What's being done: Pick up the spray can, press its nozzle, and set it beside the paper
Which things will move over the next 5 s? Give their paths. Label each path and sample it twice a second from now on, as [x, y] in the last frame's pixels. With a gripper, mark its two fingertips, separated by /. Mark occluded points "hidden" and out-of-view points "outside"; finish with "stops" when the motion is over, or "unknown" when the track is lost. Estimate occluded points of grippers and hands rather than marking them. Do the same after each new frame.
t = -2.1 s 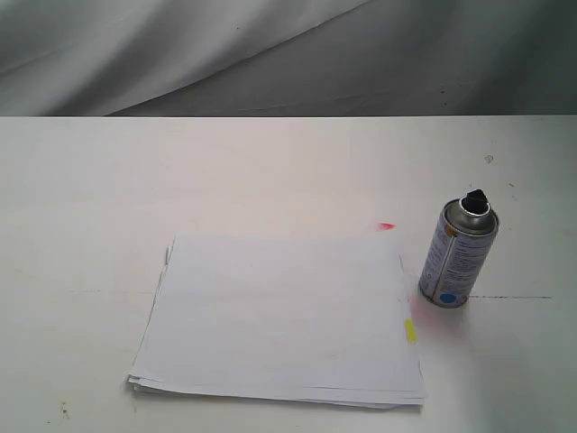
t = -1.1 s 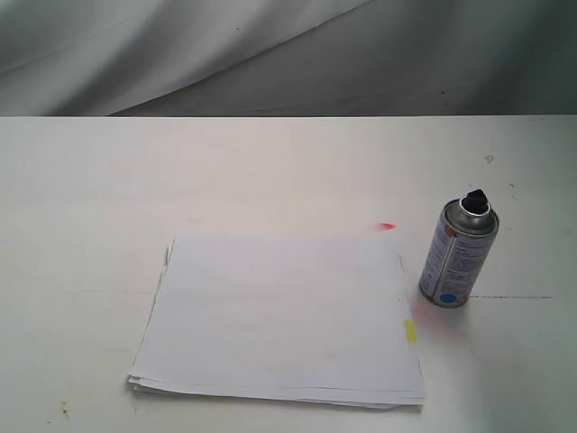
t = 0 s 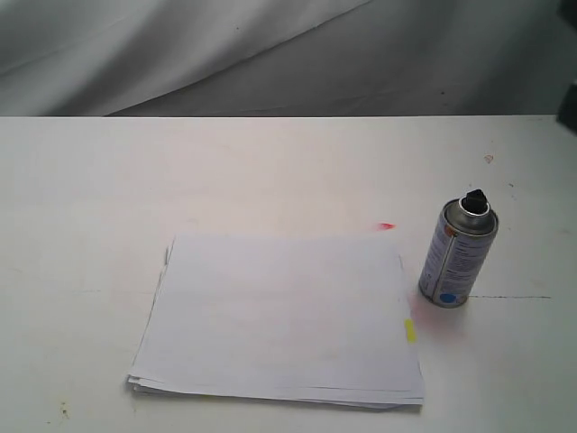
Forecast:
spray can with black nozzle: [458, 252] [458, 252] [458, 252] [458, 252] [458, 252] [458, 252] [458, 252] [458, 252] [456, 251] [451, 249] [446, 213]
right gripper: outside [364, 168]/[500, 173] [385, 204]/[515, 208] [410, 248]/[533, 252] [436, 293]/[551, 296] [430, 276]/[545, 279] [407, 256]/[525, 258] [404, 242]/[517, 243] [420, 238]/[499, 240] [418, 238]/[487, 241] [410, 209]/[476, 199]

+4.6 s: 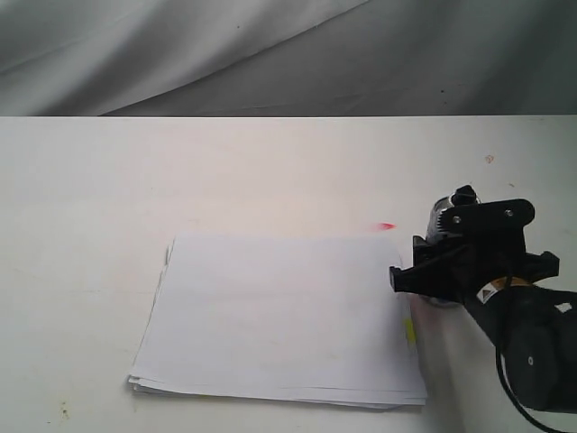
spray can with black nozzle: [450, 248] [444, 205] [439, 161] [428, 132] [398, 159] [367, 187] [343, 208] [347, 204] stops
left gripper: outside outside outside outside outside outside outside outside outside [85, 121]/[85, 132] [117, 138]/[117, 149]
right gripper: [417, 238]/[484, 241] [408, 201]/[474, 189] [399, 165]/[464, 136] [388, 138]/[447, 104] [367, 152]/[407, 148] [347, 165]/[366, 192] [331, 175]/[334, 227] [335, 171]/[338, 223] [340, 167]/[342, 220] [336, 166]/[340, 219] [333, 169]/[337, 221]

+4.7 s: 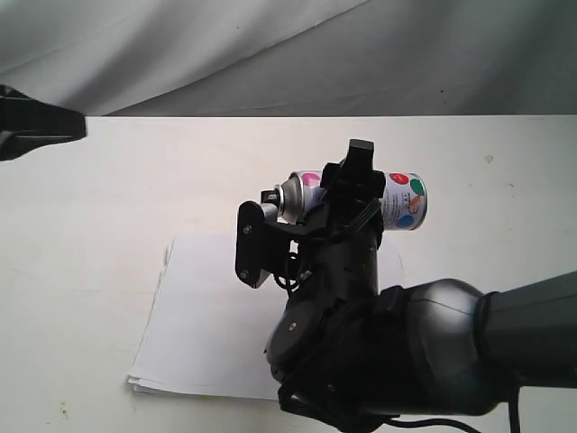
left gripper: [85, 121]/[85, 132] [138, 149]/[138, 160] [192, 177]/[192, 188] [221, 191]/[221, 202] [234, 195]/[234, 206] [247, 199]/[247, 209] [259, 200]/[259, 211] stops

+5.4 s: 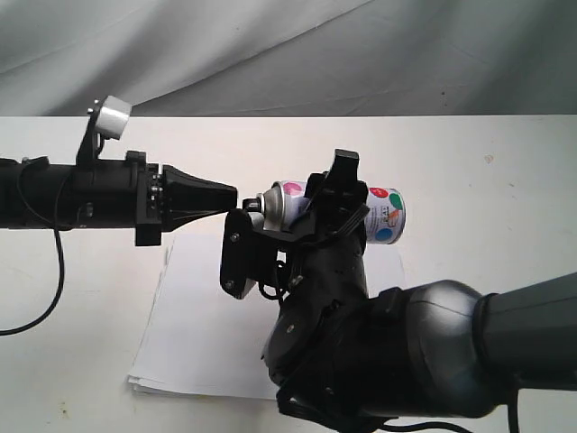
spray can with black nozzle: [328, 210] [327, 209] [341, 184] [411, 151] [472, 170] [490, 195] [512, 164] [496, 137] [474, 200] [457, 227] [453, 236]
left gripper: [236, 193]/[236, 204] [225, 190]/[225, 201] [218, 188]/[218, 198] [218, 188]/[218, 198] [218, 188]/[218, 198] [218, 194]/[218, 204] [218, 198]/[218, 208] stops
right gripper: [317, 177]/[320, 229] [321, 174]/[318, 227] [353, 144]/[319, 201] [389, 128]/[436, 148] [434, 158]/[511, 163] [450, 188]/[526, 192] [468, 157]/[547, 167] [451, 137]/[531, 147] [433, 201]/[507, 208] [417, 227]/[489, 235] [414, 238]/[485, 244]

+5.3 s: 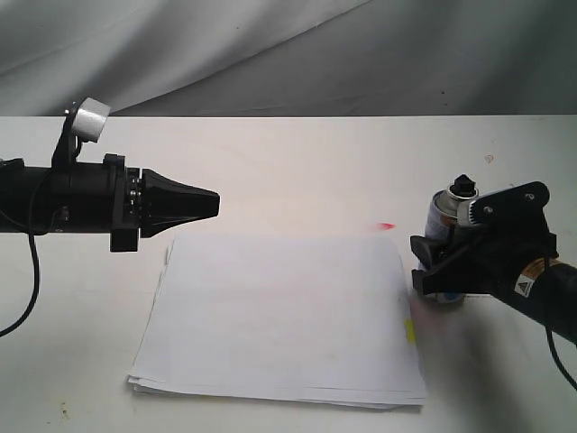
left gripper: [218, 198]/[218, 209] [218, 198]/[218, 209] [218, 198]/[218, 209] [218, 198]/[218, 209] [218, 198]/[218, 209] [218, 199]/[218, 209] [218, 199]/[218, 210] [217, 198]/[217, 209] [212, 191]/[212, 202] [208, 185]/[208, 196] outside
right gripper: [414, 244]/[485, 250] [414, 244]/[485, 251] [407, 245]/[493, 252] [413, 206]/[516, 213] outside outside outside outside outside outside outside

